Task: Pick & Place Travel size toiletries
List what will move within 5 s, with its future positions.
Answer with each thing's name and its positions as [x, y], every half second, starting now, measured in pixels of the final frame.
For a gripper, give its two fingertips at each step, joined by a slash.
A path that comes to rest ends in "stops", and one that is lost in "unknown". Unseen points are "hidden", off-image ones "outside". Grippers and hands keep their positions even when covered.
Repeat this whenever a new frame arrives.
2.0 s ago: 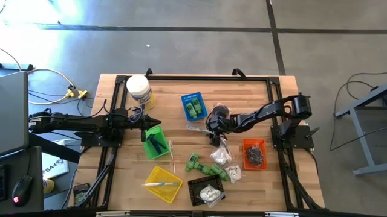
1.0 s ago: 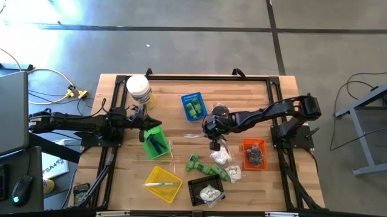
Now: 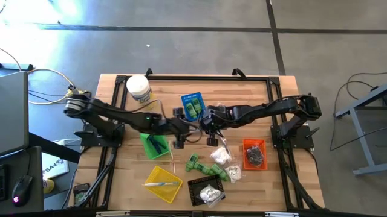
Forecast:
wrapped blue and white toothbrush: [196, 131] hidden hidden hidden [176, 135] [166, 153] [158, 172] [164, 179] [172, 182] [169, 182] [160, 183]
robot's left gripper: [192, 122]/[193, 133] [196, 122]/[196, 133] [197, 125]/[197, 128] [196, 128]/[196, 128] [184, 131]/[184, 132] [168, 156]/[168, 157] [163, 175]/[163, 176] [174, 184]/[173, 185] [181, 183]/[181, 185] [181, 182]/[181, 184] [169, 184]/[169, 185]
robot's right gripper: [201, 130]/[201, 130] [199, 129]/[199, 129] [198, 129]/[198, 129] [200, 131]/[199, 124] [214, 130]/[214, 122] [214, 130]/[214, 124] [216, 134]/[215, 127] [236, 125]/[236, 125] [235, 127]/[235, 127] stops

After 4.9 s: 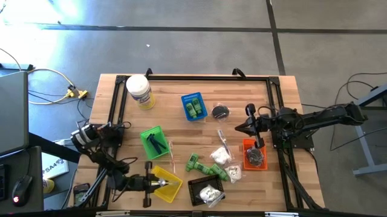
wrapped blue and white toothbrush: [161, 183] [157, 183] [164, 173] [169, 169] [174, 165] [174, 164] [174, 164] [177, 163] [179, 162] [166, 170] [153, 178]
robot's left gripper: [168, 184]/[168, 185] [163, 185]/[163, 186] [171, 174]/[171, 175] [177, 168]/[177, 169] [183, 163]/[183, 164] [183, 162]/[183, 163] [179, 163]/[179, 173] [152, 153]/[153, 161] [151, 126]/[151, 126] [150, 117]/[150, 118] [150, 117]/[150, 117]
robot's right gripper: [235, 129]/[235, 129] [212, 142]/[211, 138] [193, 166]/[187, 151] [182, 169]/[176, 155] [180, 165]/[174, 153] [177, 159]/[177, 159] [177, 159]/[177, 159] [180, 160]/[180, 160] [182, 163]/[182, 163] [165, 177]/[165, 177] [161, 182]/[161, 182]

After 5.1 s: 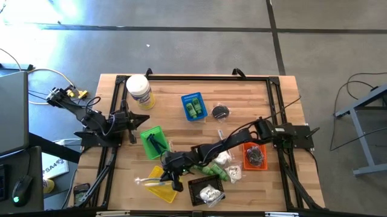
wrapped blue and white toothbrush: [151, 180] [154, 183] [158, 188] [159, 188] [160, 187] [160, 187] [160, 187] [160, 187] hidden hidden hidden
robot's left gripper: [150, 116]/[150, 117] [150, 116]/[150, 117] [150, 116]/[150, 116] [150, 117]/[150, 117] [150, 118]/[151, 119] [155, 136]/[155, 137] [157, 161]/[157, 162] [159, 181]/[159, 191] [162, 182]/[162, 191] stops
robot's right gripper: [161, 181]/[161, 181] [163, 185]/[163, 182] [162, 186]/[160, 180] [181, 146]/[181, 145] [228, 133]/[228, 133] [236, 127]/[236, 127] [235, 123]/[235, 123] stops

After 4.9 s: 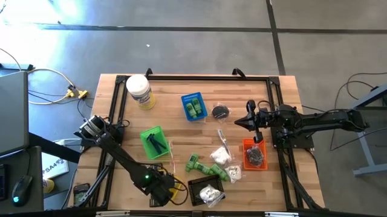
robot's left gripper: [163, 181]/[163, 191] [162, 183]/[162, 185] [161, 184]/[161, 184] [163, 185]/[163, 185] [164, 182]/[162, 190] [161, 164]/[159, 170] [159, 123]/[160, 123] [157, 122]/[157, 122] [152, 120]/[152, 120] [148, 118]/[148, 118] [148, 117]/[148, 117]
robot's right gripper: [235, 122]/[235, 122] [235, 122]/[235, 122] [235, 122]/[235, 122] [235, 122]/[235, 122] [235, 122]/[235, 122] [234, 122]/[234, 122] [234, 122]/[234, 122] [233, 122]/[233, 121] [234, 122]/[234, 122] [238, 113]/[238, 113] [235, 112]/[235, 112]

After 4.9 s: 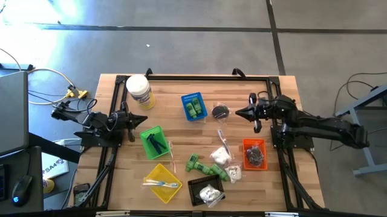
robot's right gripper: [235, 112]/[235, 112] [234, 110]/[234, 110] [236, 109]/[236, 109] [240, 109]/[240, 109] [233, 115]/[233, 115] [233, 134]/[233, 133] [238, 161]/[237, 153] [241, 179]/[240, 171] [241, 181]/[240, 173] [243, 180]/[242, 172] [242, 178]/[241, 176]

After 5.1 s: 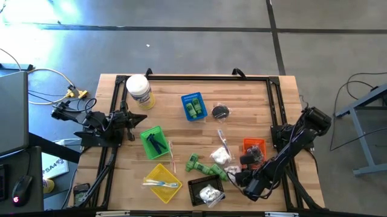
clear bag of white toiletries: [233, 173] [230, 172] [220, 170] [206, 184] [204, 188] [205, 189] [207, 190] stops
robot's right gripper: [241, 178]/[241, 177] [236, 177]/[236, 177] [228, 170]/[228, 170] [215, 184]/[215, 184] [209, 189]/[209, 189] [212, 193]/[212, 193] [213, 194]/[212, 192] [216, 192]/[211, 184] [231, 157]/[229, 153] [248, 122]/[248, 121] [245, 118]/[245, 118]

